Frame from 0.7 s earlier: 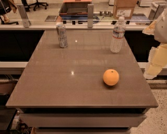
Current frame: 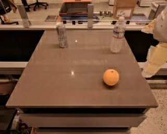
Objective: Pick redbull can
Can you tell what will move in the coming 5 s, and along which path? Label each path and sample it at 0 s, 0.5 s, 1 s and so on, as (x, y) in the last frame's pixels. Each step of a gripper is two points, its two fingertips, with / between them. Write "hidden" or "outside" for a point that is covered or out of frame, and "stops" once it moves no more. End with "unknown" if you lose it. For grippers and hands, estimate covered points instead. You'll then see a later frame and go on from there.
robot gripper: (146, 75)/(142, 30) (129, 68)/(131, 29) (111, 62)/(120, 28) (97, 57)/(111, 27) (91, 55)/(107, 27) (85, 53)/(104, 26) (77, 49)/(98, 25) (69, 45)/(90, 23) (60, 43)/(82, 24) (53, 42)/(76, 24) (52, 40)/(76, 24)

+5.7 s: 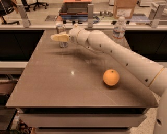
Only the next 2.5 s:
silver Red Bull can: (62, 36) (62, 36) (62, 35) (62, 35) (62, 34) (62, 30)
robot gripper: (52, 38)/(75, 25) (53, 34)/(67, 25) (55, 31)/(62, 26) (55, 31)/(61, 27) (55, 30)/(61, 26) (55, 26)/(61, 21)

